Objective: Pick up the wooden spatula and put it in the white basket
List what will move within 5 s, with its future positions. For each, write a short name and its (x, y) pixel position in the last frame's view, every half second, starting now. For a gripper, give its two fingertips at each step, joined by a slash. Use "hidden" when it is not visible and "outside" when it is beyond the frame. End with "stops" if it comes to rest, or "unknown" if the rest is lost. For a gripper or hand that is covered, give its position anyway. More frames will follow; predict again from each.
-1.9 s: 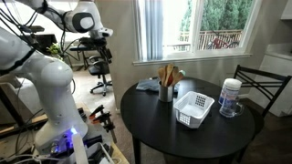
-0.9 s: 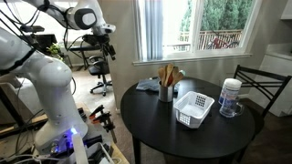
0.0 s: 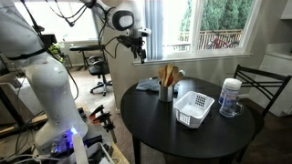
gripper: (142, 64)/(136, 59) (150, 65)/(143, 60) (150, 65)/(144, 60) (157, 67)/(154, 62) (166, 73)/(167, 67) (170, 75)/(176, 70) (173, 72)/(180, 68) (175, 74)/(183, 71) (174, 76)/(182, 73) (175, 74)/(180, 73) (177, 66)/(178, 66)

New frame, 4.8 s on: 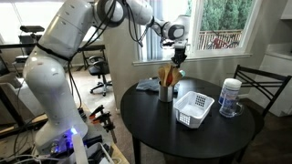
wooden spatula: (172, 84) (172, 84) (172, 84) (172, 84) (172, 84) (171, 85) (170, 83) (170, 73) (170, 65) (165, 63) (160, 68)
gripper: (177, 68)/(179, 68) (175, 66)/(179, 65) (174, 71)/(182, 69) (174, 75)/(183, 74) (174, 77)/(181, 76) (176, 77)/(179, 77) (174, 76)/(175, 76) (173, 65)/(174, 65) (173, 55)/(174, 55) (169, 52)/(170, 52) (164, 56)/(165, 56)

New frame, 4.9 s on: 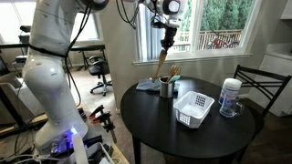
wooden spatula: (159, 66) (162, 75) (169, 76) (175, 78) (179, 80) (183, 82) (182, 88) (178, 94) (175, 94) (176, 95) (181, 100)
white plastic basket: (193, 109) (193, 109) (193, 109) (193, 109) (193, 109) (193, 109) (192, 110) (188, 112) stops
gripper: (165, 54)/(165, 54) (168, 62)/(169, 62) (174, 62)/(175, 63) (181, 56)/(181, 56) (182, 59)/(183, 59) (185, 64)/(186, 64) (184, 72)/(184, 72) (181, 80)/(181, 81) (178, 81)/(179, 81) (179, 81)/(180, 81) (178, 80)/(184, 81)

